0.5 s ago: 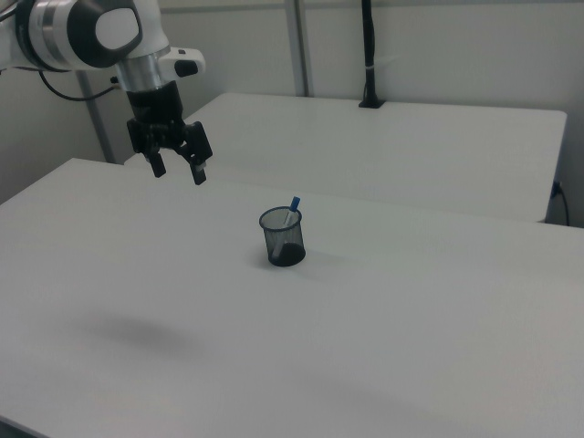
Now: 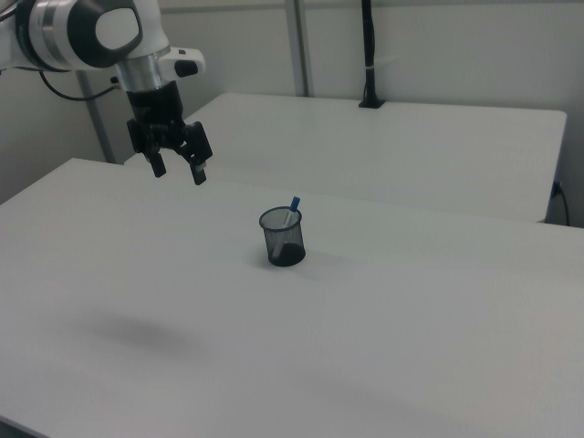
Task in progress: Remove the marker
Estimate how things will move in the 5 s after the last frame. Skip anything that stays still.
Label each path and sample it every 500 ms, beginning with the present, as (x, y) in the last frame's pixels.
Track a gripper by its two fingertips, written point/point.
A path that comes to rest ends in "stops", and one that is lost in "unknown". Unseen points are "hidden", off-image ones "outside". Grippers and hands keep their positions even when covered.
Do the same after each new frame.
blue and white marker: (286, 227) (286, 227) (286, 227) (286, 227) (286, 227) (286, 227) (288, 222) (290, 211) (286, 185) (256, 181) (232, 213)
gripper: (201, 182)/(164, 175) (204, 178)/(168, 172) (233, 172)/(199, 165) (265, 179)/(233, 172) (303, 194)/(272, 186) (306, 202)/(287, 197) (303, 201)/(295, 199) (303, 186)/(297, 184) (298, 153)/(292, 152) (269, 149)/(263, 147) (235, 179)/(229, 178)

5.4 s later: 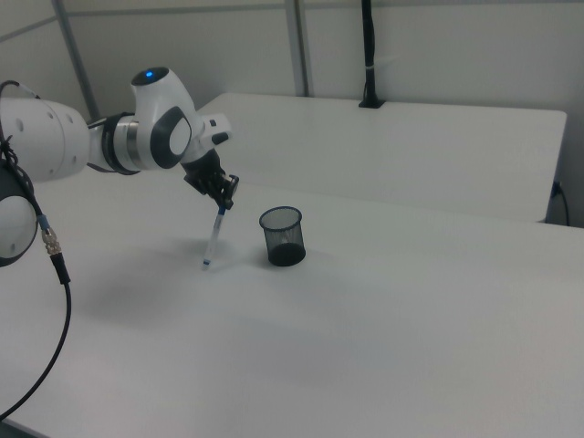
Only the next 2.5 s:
blue and white marker: (214, 235) (217, 242) (219, 249) (221, 255) stops
gripper: (230, 206)/(225, 205) (238, 221)/(226, 220) (235, 202)/(204, 199) (205, 181)/(175, 179) (188, 178)/(150, 172) (186, 182)/(147, 174)

